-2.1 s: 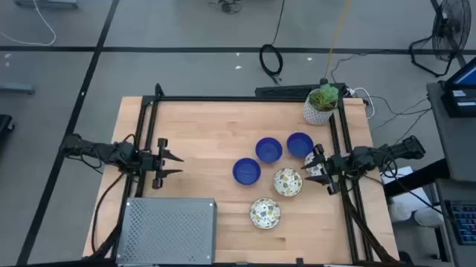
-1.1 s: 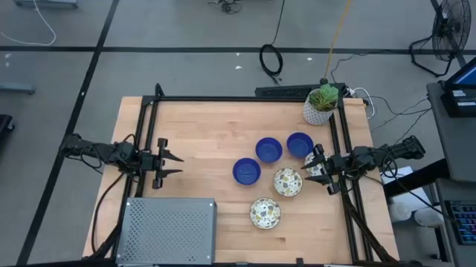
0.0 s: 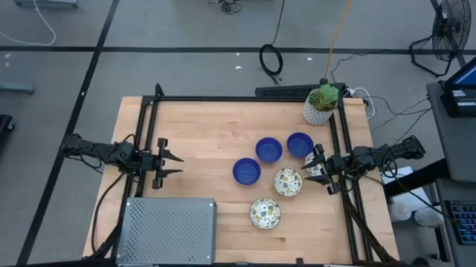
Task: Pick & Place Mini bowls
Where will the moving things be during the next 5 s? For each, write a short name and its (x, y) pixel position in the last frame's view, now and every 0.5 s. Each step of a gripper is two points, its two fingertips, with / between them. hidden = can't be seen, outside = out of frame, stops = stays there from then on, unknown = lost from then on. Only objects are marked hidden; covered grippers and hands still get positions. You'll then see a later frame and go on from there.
blue mini bowl: (300, 145) (300, 145) (300, 145) (300, 145) (300, 145) (300, 145) (300, 145) (300, 145) (300, 145) (300, 145) (290, 138)
robot's right gripper: (303, 181)/(300, 172) (303, 181)/(300, 172) (303, 181)/(300, 172) (303, 181)/(300, 172) (309, 176)/(305, 168) (314, 173)/(310, 164) (304, 133)/(309, 128) (306, 137)/(312, 132) (306, 141)/(311, 137) (304, 142)/(309, 138) (306, 138)/(306, 138)

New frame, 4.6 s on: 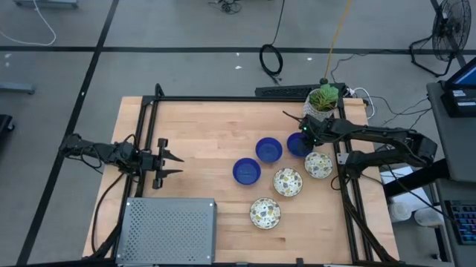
blue mini bowl: (300, 145) (288, 136) (276, 128) (265, 120) (256, 120) (252, 120) (246, 116) (240, 110) (239, 99) (235, 104) (233, 103)
robot's left gripper: (184, 162)/(183, 171) (184, 162)/(183, 171) (184, 162)/(183, 171) (183, 162)/(183, 170) (182, 166)/(180, 175) (181, 164)/(178, 172) (182, 137)/(184, 145) (204, 113)/(210, 119) (219, 109)/(228, 118) (221, 102)/(230, 110) (221, 101)/(224, 104)
robot's right gripper: (304, 142)/(309, 139) (304, 136)/(304, 136) (297, 117)/(297, 117) (274, 108)/(274, 108) (267, 109)/(267, 109) (263, 109)/(263, 109) (263, 108)/(263, 108) (250, 99)/(250, 99) (253, 91)/(253, 91) (248, 98)/(248, 98) (247, 100)/(247, 100)

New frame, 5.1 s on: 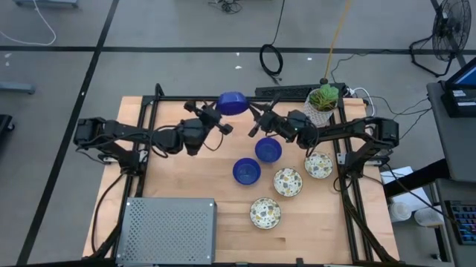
blue mini bowl: (232, 103) (213, 103) (185, 111) (184, 131) (201, 214) (184, 210) (167, 209) (156, 221) (159, 228) (160, 228) (165, 228)
robot's left gripper: (220, 100)/(221, 101) (196, 96)/(196, 96) (171, 103)/(171, 103) (171, 121)/(171, 121) (202, 195)/(202, 195) (194, 188)/(194, 188) (159, 199)/(159, 199) (149, 215)/(149, 215) (148, 220)/(149, 220) (147, 219)/(149, 220) (161, 202)/(162, 203)

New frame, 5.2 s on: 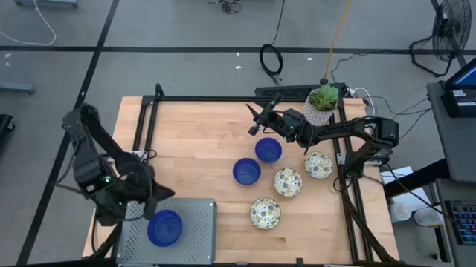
blue mini bowl: (269, 150) (269, 150) (269, 150) (269, 150) (269, 150) (269, 150) (269, 150) (269, 150) (269, 150) (273, 150) (281, 141)
robot's left gripper: (176, 192)/(176, 193) (198, 220)/(199, 222) (192, 226)/(193, 227) (185, 227)/(185, 228) (207, 203)/(207, 205) (222, 160)/(222, 161) (239, 153)/(238, 154) (251, 136)/(251, 137) (248, 129)/(248, 130) stops
robot's right gripper: (247, 103)/(250, 99) (247, 102)/(250, 98) (247, 102)/(250, 98) (247, 102)/(250, 98) (245, 107)/(248, 103) (260, 124)/(262, 120) (276, 130)/(278, 126) (277, 135)/(280, 132) (273, 147)/(277, 140) (278, 149)/(281, 144) (289, 139)/(289, 139)

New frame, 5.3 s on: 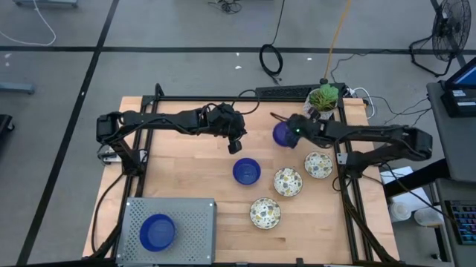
blue mini bowl: (286, 133) (281, 111) (273, 101) (270, 97) (265, 98) (253, 101) (240, 104) (238, 104) (237, 103) (235, 102) (220, 111)
robot's left gripper: (246, 131)/(246, 132) (247, 130)/(247, 131) (254, 116)/(257, 124) (247, 96)/(254, 108) (230, 96)/(238, 109) (227, 101)/(234, 114) (223, 103)/(231, 116) (219, 95)/(229, 107) (220, 95)/(229, 106) (221, 95)/(221, 96) (206, 83)/(206, 83)
robot's right gripper: (292, 121)/(292, 121) (290, 98)/(290, 98) (282, 91)/(282, 91) (280, 89)/(280, 89) (276, 87)/(276, 87) (263, 90)/(263, 90) (247, 92)/(247, 92) (246, 94)/(246, 94) (245, 97)/(245, 97) (244, 101)/(244, 100) (248, 110)/(252, 104)

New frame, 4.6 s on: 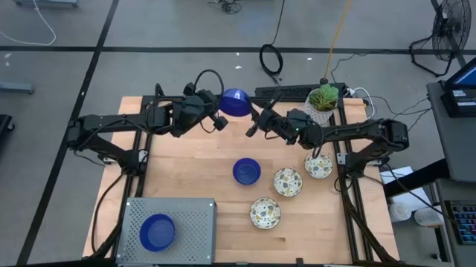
blue mini bowl: (235, 102) (216, 113) (198, 135) (185, 167) (174, 185) (166, 204) (159, 224) (154, 234) (154, 234) (155, 234) (158, 234)
robot's left gripper: (221, 93)/(221, 94) (203, 86)/(203, 86) (191, 126)/(191, 126) (184, 152)/(184, 152) (166, 174)/(166, 174) (152, 200)/(152, 200) (144, 225)/(144, 225) (138, 227)/(138, 227) (138, 225)/(140, 226) (139, 225)/(141, 226) (142, 223)/(144, 224)
robot's right gripper: (245, 101)/(246, 99) (248, 115)/(252, 109) (273, 116)/(276, 112) (290, 134)/(291, 131) (292, 133)/(293, 132) (292, 134)/(292, 133) (294, 131)/(295, 130) (298, 127)/(298, 126) stops

